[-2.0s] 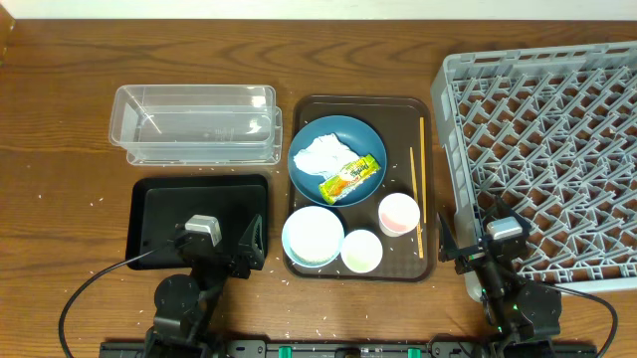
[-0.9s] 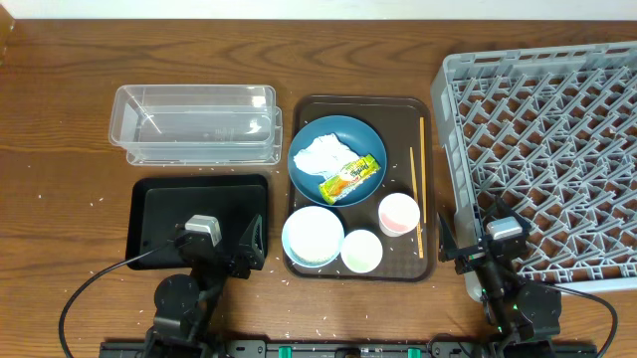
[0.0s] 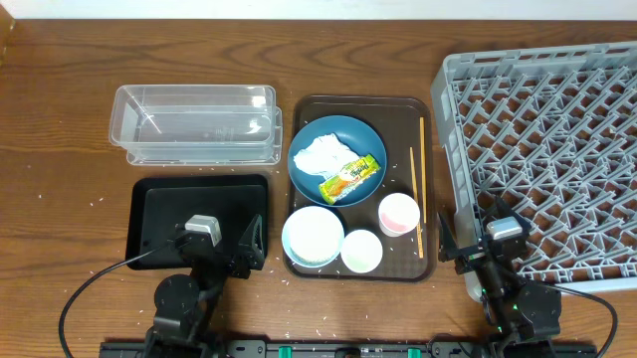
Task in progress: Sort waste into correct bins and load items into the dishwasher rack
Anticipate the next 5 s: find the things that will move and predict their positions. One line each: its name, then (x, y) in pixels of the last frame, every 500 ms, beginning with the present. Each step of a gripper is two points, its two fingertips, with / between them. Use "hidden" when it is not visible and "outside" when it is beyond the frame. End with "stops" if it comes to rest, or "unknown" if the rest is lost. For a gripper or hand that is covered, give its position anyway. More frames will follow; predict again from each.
robot's left gripper: (215, 212)/(258, 217) (215, 212)/(258, 217) (240, 220)/(270, 220) (261, 220)/(279, 221) (251, 231)/(286, 225) (236, 222)/(278, 218) (235, 232)/(282, 223) (254, 180)/(304, 175) (285, 174)/(333, 180) (290, 179)/(337, 186) (254, 216)/(303, 221)

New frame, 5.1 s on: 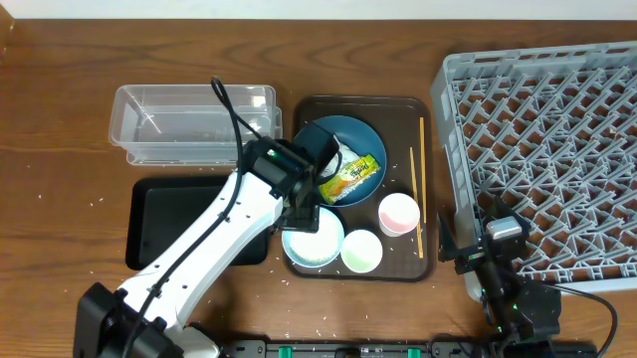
crumpled white napkin: (325, 156) (325, 156) (325, 156) (325, 156) (325, 156) hidden hidden (325, 156) (325, 156) (331, 154) (337, 144)
robot's left gripper: (249, 217)/(298, 220) (261, 235)/(309, 234) (301, 246)/(343, 252) (297, 238)/(334, 244) (285, 185)/(320, 180) (313, 144)/(351, 145) (315, 136)/(350, 139) (308, 142)/(342, 139) (308, 151)/(341, 147) (316, 151)/(334, 148) (325, 133)/(328, 133)

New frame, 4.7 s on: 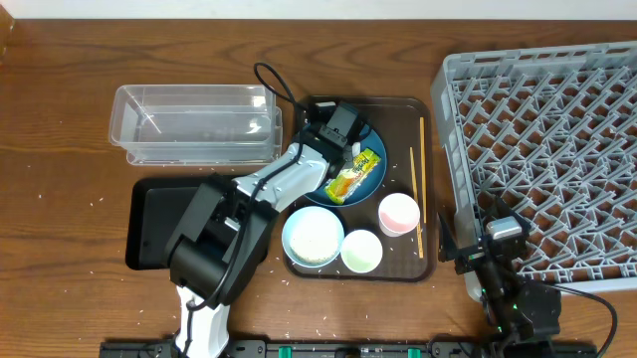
crumpled white napkin: (334, 153) (338, 138) (282, 110) (226, 81) (205, 81) (213, 115) hidden hidden (217, 132) stops
yellow snack wrapper: (352, 175) (343, 173) (342, 173) (340, 172) (339, 172) (339, 172) (339, 172) (339, 172) (340, 172) (344, 170) (346, 167)
robot's left gripper: (321, 150)/(329, 148) (324, 124)/(326, 123) (297, 101)/(298, 101) (186, 61)/(188, 59) (181, 80)/(189, 72) (173, 105)/(196, 85) (196, 92)/(231, 72) (304, 147)/(342, 156) (311, 145)/(346, 157) (316, 160)/(349, 173) (329, 161)/(348, 169)

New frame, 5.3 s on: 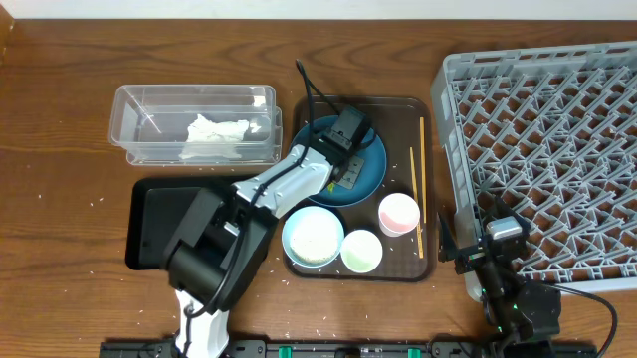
yellow snack wrapper: (343, 165) hidden hidden hidden (210, 112) stops
robot's left gripper: (336, 162)/(342, 165) (286, 88)/(288, 88) (179, 89)/(190, 81) (184, 98)/(198, 84) (182, 168)/(206, 147) (191, 236)/(223, 214) (236, 230)/(264, 219) (215, 223)/(246, 208) (187, 224)/(228, 197) (223, 228)/(264, 205) (246, 219)/(286, 208)

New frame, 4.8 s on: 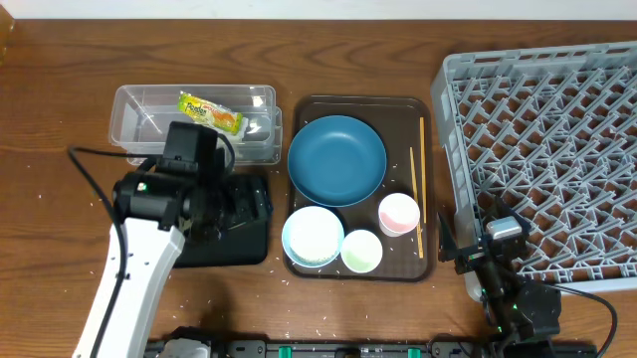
robot's left gripper: (230, 223)/(270, 206) (265, 215)/(305, 207) (237, 205)/(277, 195) (147, 212)/(186, 177) (143, 216)/(183, 178) stops
robot's right gripper: (439, 214)/(491, 199) (439, 214)/(491, 199) (439, 214)/(491, 199) (430, 215)/(480, 194) (417, 251)/(444, 208) (435, 214)/(471, 174) (379, 165)/(422, 132) (315, 208)/(355, 176) (343, 196)/(396, 189) (345, 205)/(395, 207) (357, 207)/(399, 211)

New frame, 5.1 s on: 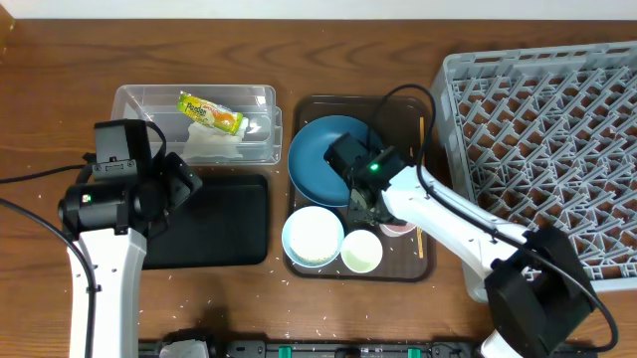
pink cup: (398, 214) (398, 211) (397, 209) hidden (578, 97) (582, 104) (587, 113) (589, 128) (588, 145) hidden (588, 150)
robot's right gripper: (366, 210)/(393, 213) (377, 210)/(380, 211) (390, 194)/(390, 194) (543, 113)/(543, 113) (583, 92)/(583, 92) (596, 104)/(596, 104) (597, 112)/(597, 112) (635, 128)/(633, 131) outside (523, 117)/(544, 129) (354, 225)/(381, 212)

